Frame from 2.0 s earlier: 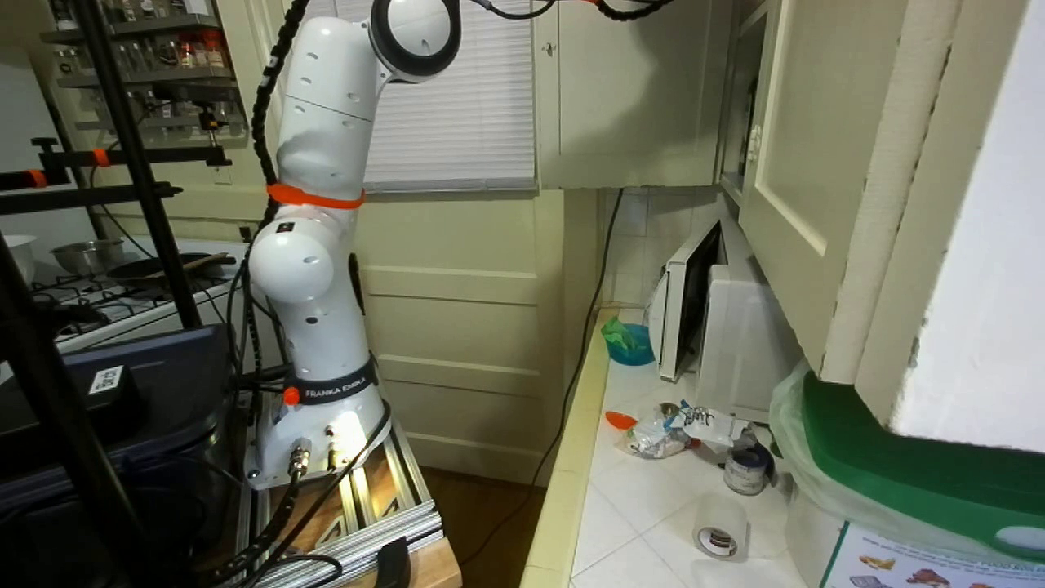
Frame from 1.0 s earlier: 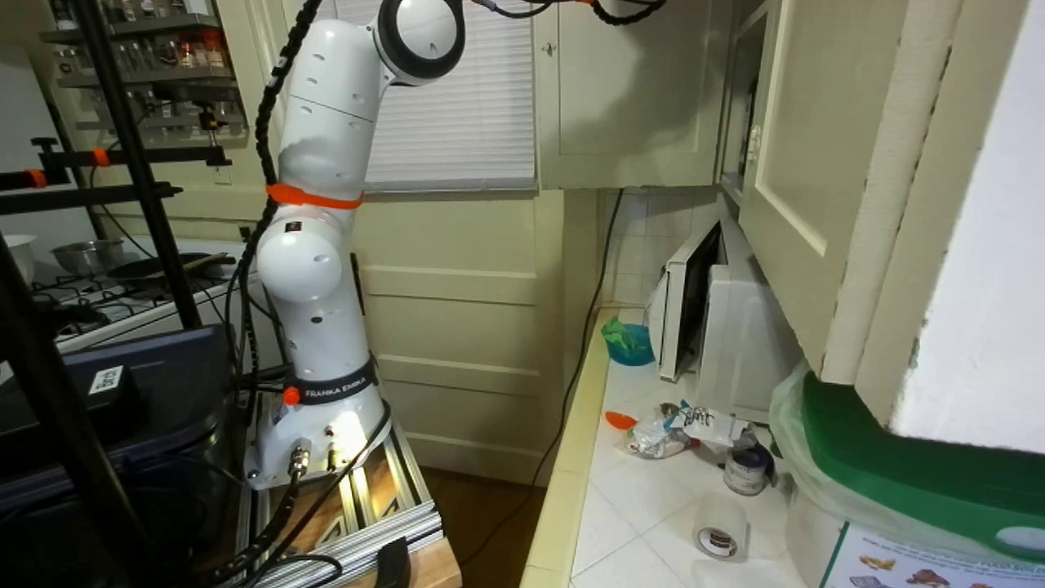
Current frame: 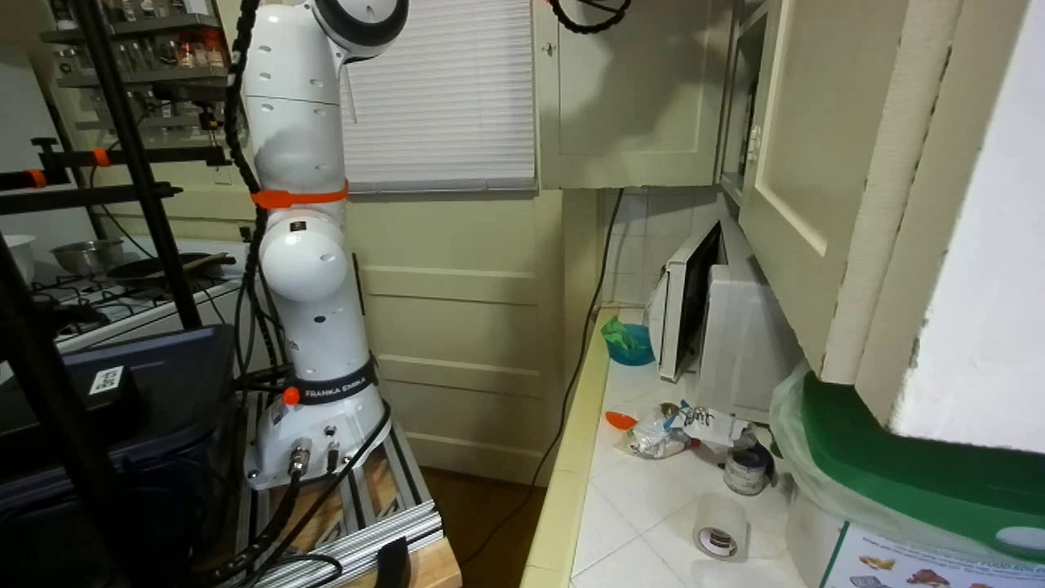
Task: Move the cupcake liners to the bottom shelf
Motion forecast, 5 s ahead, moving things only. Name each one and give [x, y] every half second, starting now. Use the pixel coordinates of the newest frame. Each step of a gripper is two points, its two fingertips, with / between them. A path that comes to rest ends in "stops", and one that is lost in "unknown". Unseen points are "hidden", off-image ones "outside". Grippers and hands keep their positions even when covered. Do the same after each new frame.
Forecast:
white fluted cupcake liners: hidden hidden [702, 2] [695, 30] [694, 58] [703, 85] [718, 111] [731, 125] [740, 137] [743, 151] [746, 159]
gripper: outside outside outside [703, 1]/[703, 2] [707, 29]/[707, 30] [718, 62]/[718, 62] [734, 90]/[733, 90] [744, 102]/[743, 102] [752, 114]/[752, 114] [754, 129]/[753, 129] [764, 134]/[763, 135]

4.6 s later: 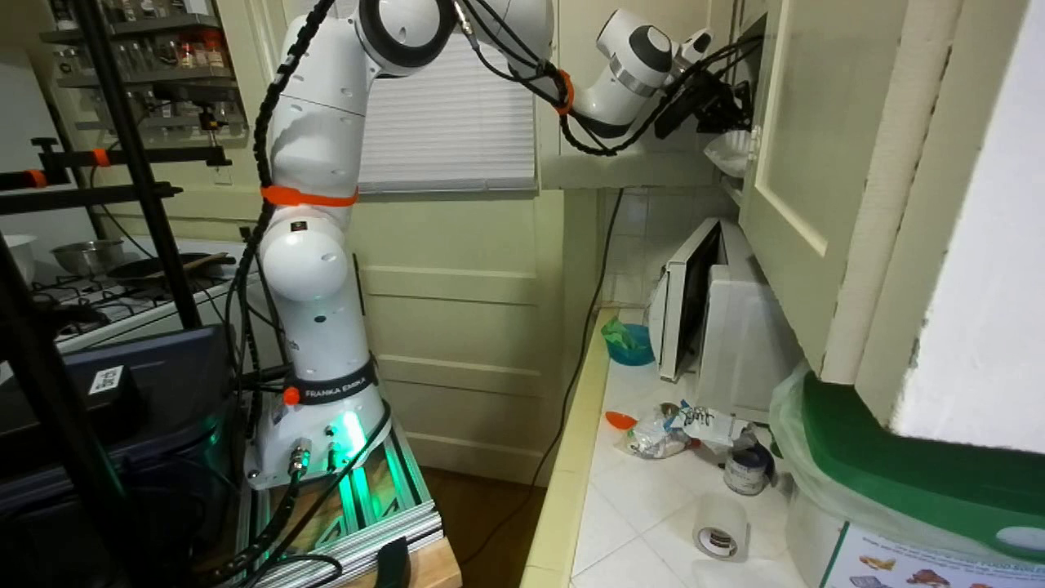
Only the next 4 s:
white fluted cupcake liners: [743, 154] [746, 160] [749, 165] [747, 171] stops
gripper: [755, 131]/[754, 131] [765, 136]/[765, 136] [772, 142]/[772, 142] [783, 134]/[768, 146] [790, 115]/[755, 143] [775, 111]/[740, 136] [757, 107]/[725, 125] [741, 108]/[713, 117] [728, 106]/[702, 110]

